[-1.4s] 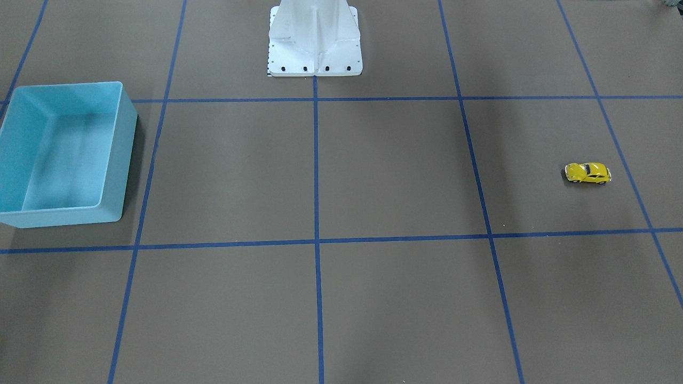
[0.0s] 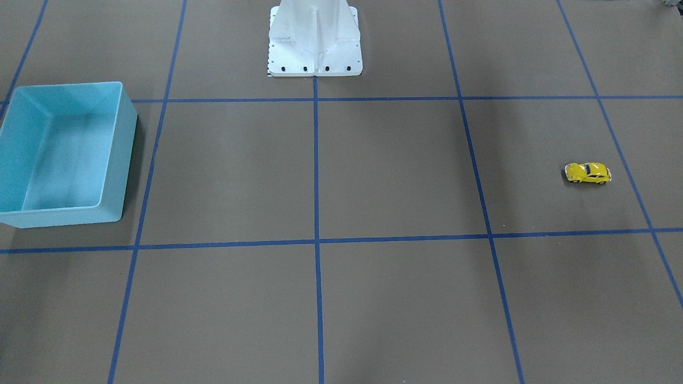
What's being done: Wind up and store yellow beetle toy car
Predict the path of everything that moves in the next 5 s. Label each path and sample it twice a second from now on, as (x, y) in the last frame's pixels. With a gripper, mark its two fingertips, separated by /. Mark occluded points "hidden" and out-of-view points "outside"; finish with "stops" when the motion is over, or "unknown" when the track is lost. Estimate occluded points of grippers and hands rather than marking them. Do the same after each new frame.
robot's left gripper: outside outside outside outside outside outside/(657, 104) (639, 140)/(608, 107) (620, 157)/(600, 123) (606, 169)/(594, 135) (596, 163)/(589, 130) (594, 172)/(587, 139)

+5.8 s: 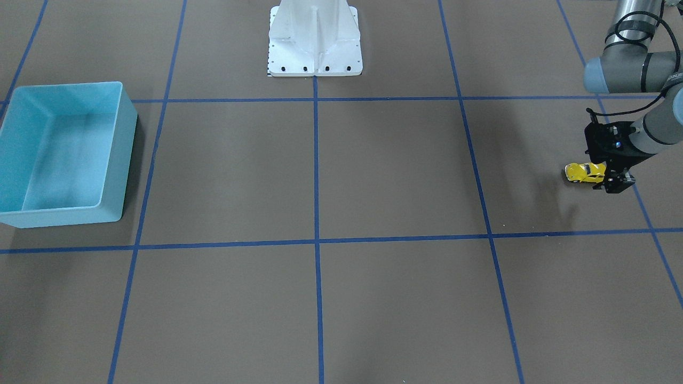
robot's left gripper: (594, 187)/(587, 154) (594, 189)/(587, 157) (593, 190)/(586, 158) (587, 189)/(582, 157) (580, 188)/(576, 156) (579, 187)/(575, 156) (579, 186)/(575, 156) (575, 182)/(573, 165) (573, 183)/(572, 166) (575, 176)/(573, 159) (575, 173)/(574, 156)

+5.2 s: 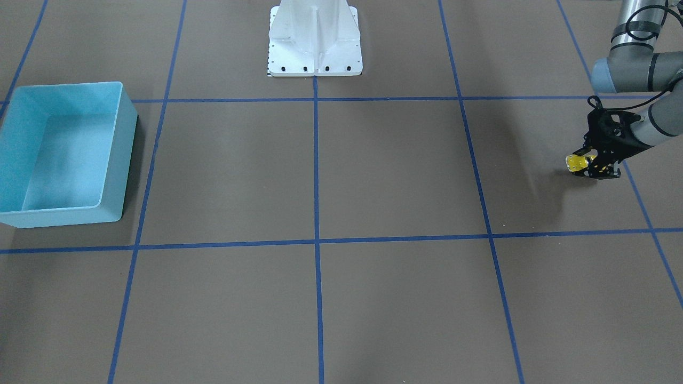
yellow beetle toy car: (589, 164) (591, 167) (593, 169) (594, 169) (595, 169) (596, 169) (599, 169) (604, 169) (608, 168) (612, 167) (615, 167)
robot's left gripper: (576, 173)/(574, 156) (578, 177)/(576, 160) (580, 178)/(578, 162) (581, 179)/(578, 162) (580, 178)/(577, 162) (583, 177)/(580, 160) (587, 177)/(584, 160) (592, 177)/(588, 161) (596, 177)/(592, 161) (600, 176)/(596, 160) (603, 176)/(599, 160)

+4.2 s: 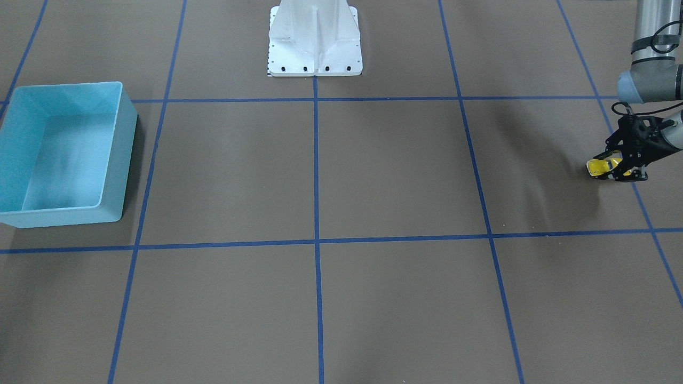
yellow beetle toy car: (610, 167) (614, 167) (617, 167) (620, 167) (623, 166) (626, 166) (628, 166) (629, 166) (576, 163) (494, 158) (412, 153)
robot's left gripper: (598, 177)/(594, 160) (601, 176)/(597, 160) (604, 176)/(601, 160) (608, 176)/(604, 160) (611, 175)/(608, 159) (614, 175)/(611, 159) (617, 175)/(613, 159) (617, 174)/(614, 158) (623, 179)/(618, 152) (627, 180)/(620, 150) (633, 181)/(624, 151)

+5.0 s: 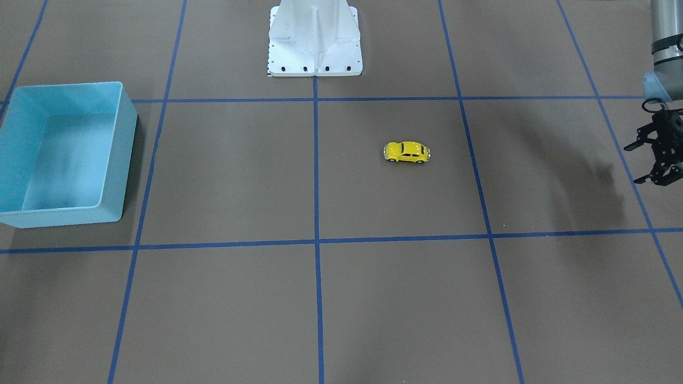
yellow beetle toy car: (407, 153) (376, 150) (348, 148) stops
robot's left gripper: (633, 181)/(625, 151) (639, 183)/(628, 152) (643, 187)/(628, 156) (655, 191)/(629, 162) (664, 185)/(630, 158) outside/(662, 145) outside outside outside stops
robot's right gripper: outside outside outside (14, 195)/outside (79, 191)/(35, 223) (152, 175)/(119, 211) (209, 145)/(188, 182) (264, 132)/(251, 167) (316, 115)/(308, 145) (347, 124)/(340, 152) (347, 136)/(341, 164)

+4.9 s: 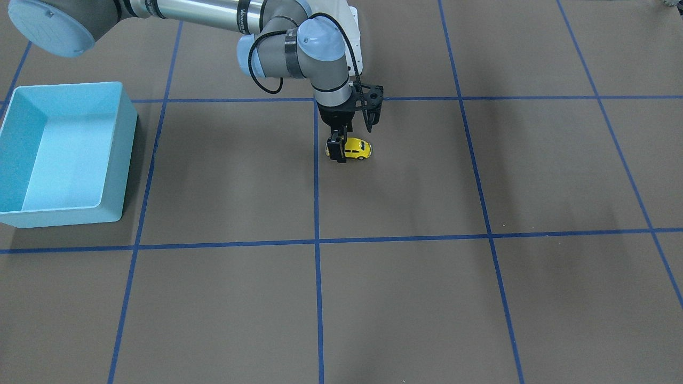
yellow beetle toy car: (348, 148) (348, 149) (348, 149) (332, 148) (303, 145) (233, 142) (140, 140) (48, 138) (55, 144) (69, 151) (80, 158)
robot's right gripper: (347, 136)/(341, 163) (348, 137)/(342, 164) (348, 140)/(343, 161) (350, 139)/(348, 152) (315, 130)/(311, 144) (228, 153)/(220, 170) (115, 155)/(105, 172) (44, 126)/(36, 143) (44, 137)/(37, 152) (71, 141)/(65, 156) (74, 142)/(68, 158)

